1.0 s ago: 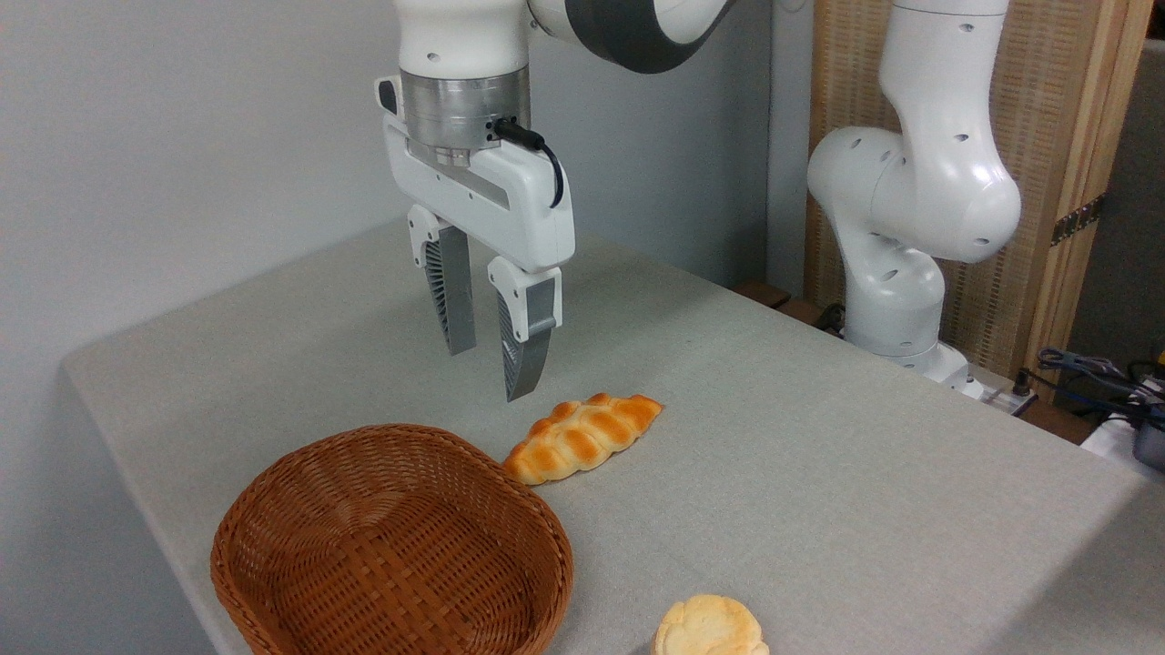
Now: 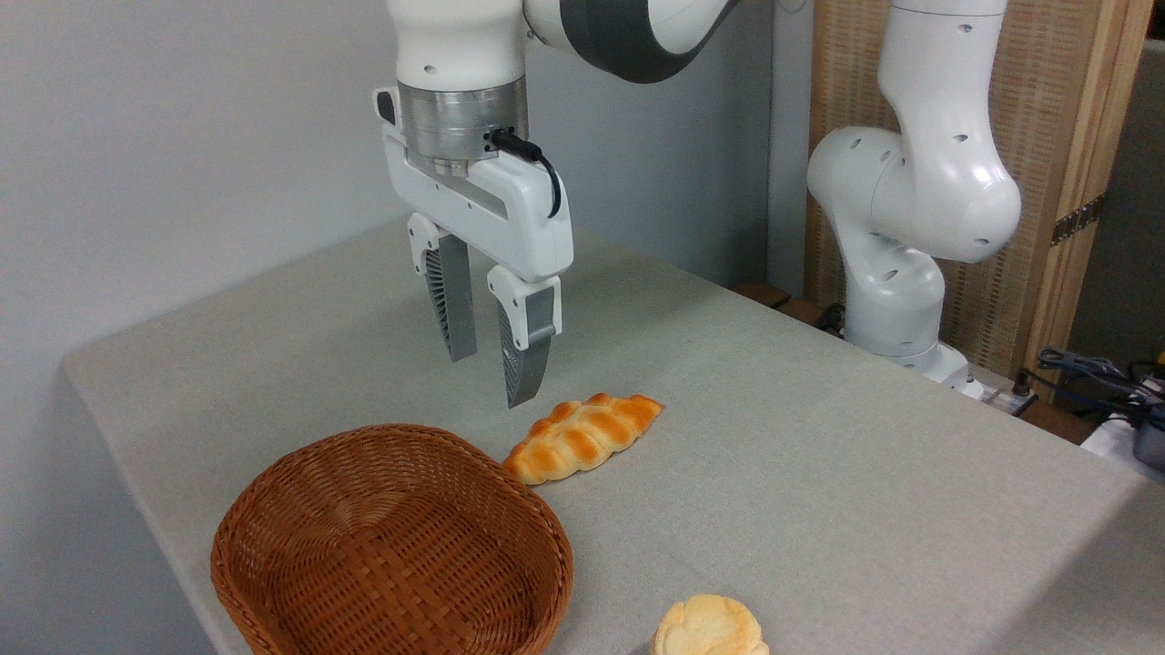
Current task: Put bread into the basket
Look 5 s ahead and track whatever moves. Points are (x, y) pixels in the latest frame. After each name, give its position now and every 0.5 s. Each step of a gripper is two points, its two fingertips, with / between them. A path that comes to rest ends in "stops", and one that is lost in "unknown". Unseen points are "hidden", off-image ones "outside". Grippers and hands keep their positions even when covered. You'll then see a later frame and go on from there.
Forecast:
long twisted bread roll: (581, 437) (581, 437) (581, 437) (581, 437) (581, 437) (581, 437) (581, 437) (581, 437) (581, 438) (572, 429) (531, 364)
robot gripper: (462, 358)/(521, 404) (462, 358)/(521, 404) (462, 358)/(521, 404) (482, 358)/(538, 403) (524, 378)/(580, 420) (535, 401)/(584, 444) (542, 428)/(588, 468) (544, 433)/(588, 475) (552, 440)/(581, 464) (541, 426)/(568, 449) (501, 358)/(528, 380)

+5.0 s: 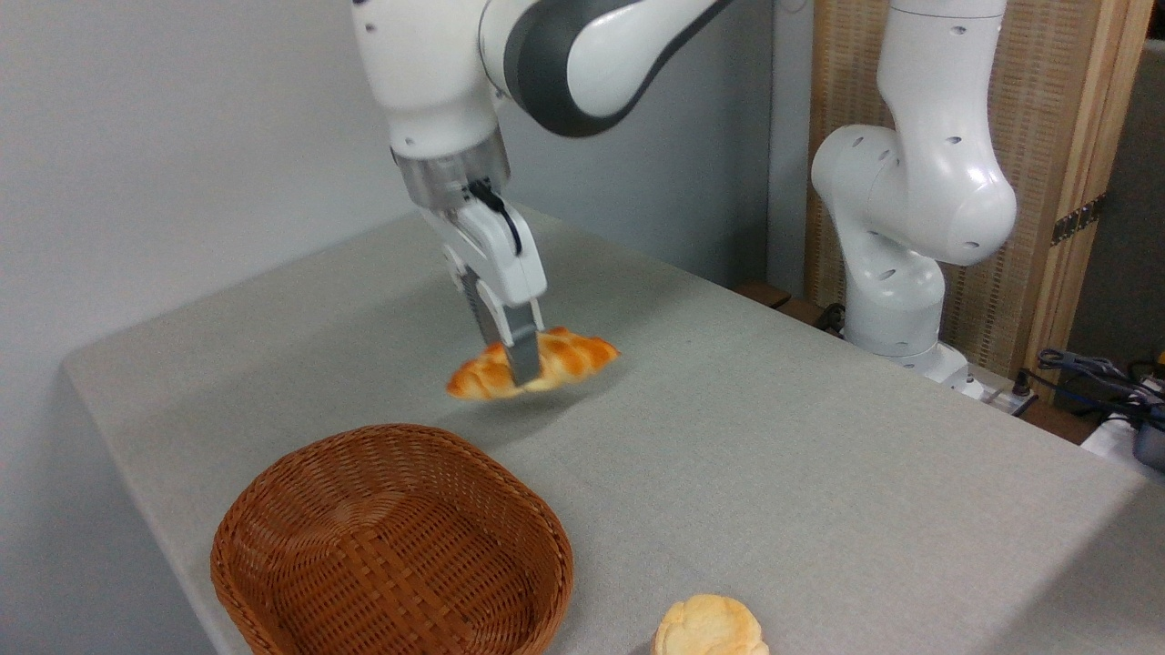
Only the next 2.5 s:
long twisted bread roll: (531, 364) (427, 381) (361, 430) (344, 455) (324, 557) (324, 557)
robot gripper: (501, 358)/(528, 380) (400, 373)/(428, 399) (333, 416)/(368, 450) (311, 433)/(355, 479) (306, 418)/(360, 477) (379, 349)/(437, 398)

